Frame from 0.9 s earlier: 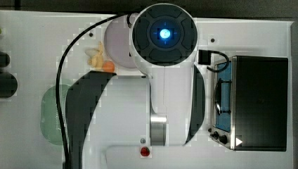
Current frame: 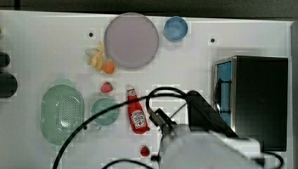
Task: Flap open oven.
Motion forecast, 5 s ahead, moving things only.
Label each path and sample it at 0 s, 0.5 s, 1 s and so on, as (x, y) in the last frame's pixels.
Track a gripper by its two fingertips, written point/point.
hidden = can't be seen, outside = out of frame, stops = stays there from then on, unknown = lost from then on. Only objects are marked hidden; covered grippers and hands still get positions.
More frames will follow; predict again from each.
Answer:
blue oven door with black handle: (223, 96) (223, 96) (223, 96) (223, 96) (223, 96) (223, 96) (219, 96) (211, 96) (203, 95) (197, 95) (197, 95)
gripper: (181, 140)/(166, 122) (186, 131)/(178, 122) (213, 113)/(204, 108) (243, 99)/(234, 97) (238, 97)/(230, 97) (232, 101)/(225, 100) (232, 99)/(224, 99) (223, 96)/(215, 96) (196, 94)/(191, 94) (182, 98)/(178, 99) (181, 94)/(177, 96)

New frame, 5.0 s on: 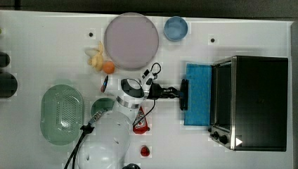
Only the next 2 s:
gripper: (181, 95)/(177, 96) (176, 91)/(171, 90) (162, 76)/(155, 73) (167, 69)/(161, 64) (165, 83)/(159, 75)

